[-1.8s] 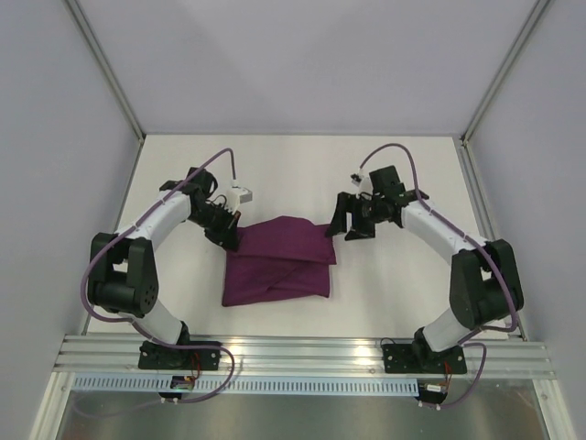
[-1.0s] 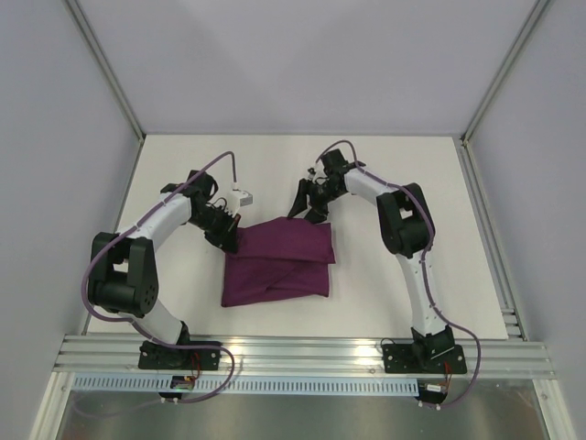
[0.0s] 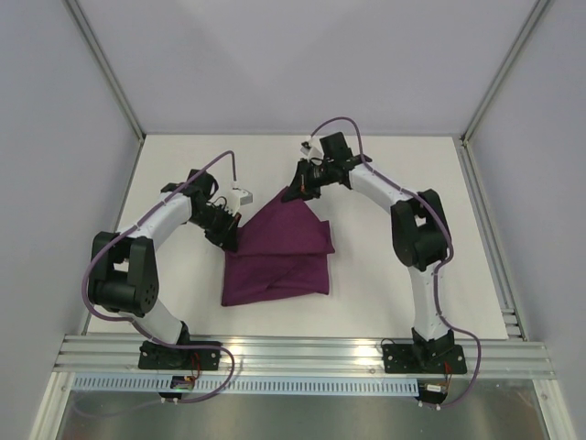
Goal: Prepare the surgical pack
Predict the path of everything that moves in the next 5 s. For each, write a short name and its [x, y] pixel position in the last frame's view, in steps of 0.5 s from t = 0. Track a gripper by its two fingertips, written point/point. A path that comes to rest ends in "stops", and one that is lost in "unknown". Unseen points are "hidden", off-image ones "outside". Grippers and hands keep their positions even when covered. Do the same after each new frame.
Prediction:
purple cloth-wrapped pack: [278, 254] [277, 264] [277, 266] [277, 266] [277, 266] [276, 264] [277, 249] [281, 233] stops
robot's left gripper: [236, 249]/[236, 250] [222, 243]/[235, 254] [210, 250]/[225, 263] [200, 248]/[220, 261] [211, 250]/[231, 260] [228, 261]/[228, 261] [229, 239]/[230, 239] [211, 217]/[226, 236] [237, 242]/[245, 272] [249, 247]/[254, 265] [256, 256]/[256, 256]
robot's right gripper: [284, 199]/[284, 200] [282, 245]/[282, 245] [283, 308]/[289, 304] [294, 287]/[315, 276] [319, 254]/[342, 257] [313, 258]/[318, 259] [312, 231]/[316, 233] [328, 219]/[346, 225] [300, 262]/[301, 262] [285, 266]/[285, 267] [280, 264]/[280, 264]

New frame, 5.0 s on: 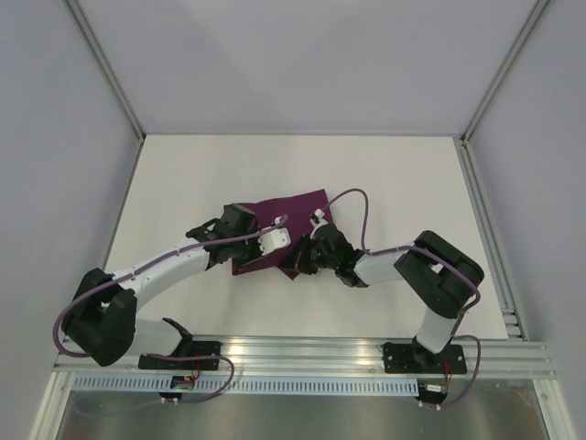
robot's left gripper: [256, 256]/[256, 256] [256, 250]/[257, 253] [256, 250]/[258, 256] [258, 252]/[258, 252] [258, 246]/[258, 246] [258, 246]/[258, 246] [256, 251]/[256, 251] [255, 257]/[255, 258] [253, 258]/[253, 263] [252, 259]/[252, 263] [262, 245]/[263, 258]
robot's right gripper: [280, 264]/[280, 264] [269, 256]/[269, 256] [269, 256]/[269, 256] [269, 255]/[269, 255] [261, 239]/[262, 239] [274, 232]/[274, 232] [298, 227]/[298, 227] [308, 229]/[308, 229] [317, 218]/[317, 218] [305, 244]/[305, 244] [311, 239]/[311, 239]

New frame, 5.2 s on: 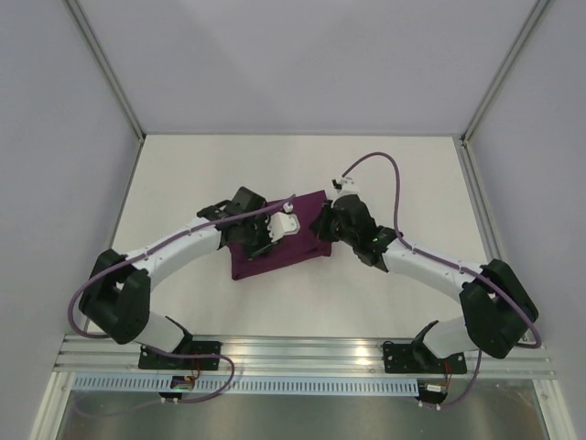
purple cloth-wrapped pack: [279, 234] [279, 236] [277, 235] [275, 233] [268, 228] [259, 221] [225, 222] [175, 246] [151, 273] [148, 281] [148, 281]
robot's left gripper: [265, 248]/[267, 255] [255, 251]/[258, 260] [203, 222]/[215, 234] [180, 239]/[194, 249] [179, 238]/[194, 248] [179, 238]/[194, 248] [179, 240]/[194, 251] [176, 238]/[193, 249] [176, 236]/[193, 247] [176, 238]/[193, 250] [169, 238]/[189, 253]
robot's right gripper: [311, 226]/[311, 226] [321, 240]/[325, 240] [322, 218]/[342, 222] [313, 225]/[314, 225] [365, 220]/[365, 221] [354, 206]/[355, 207] [260, 221]/[261, 222] [206, 247]/[207, 247] [189, 280]/[190, 281] [194, 278]/[217, 289] [280, 242]/[306, 249]

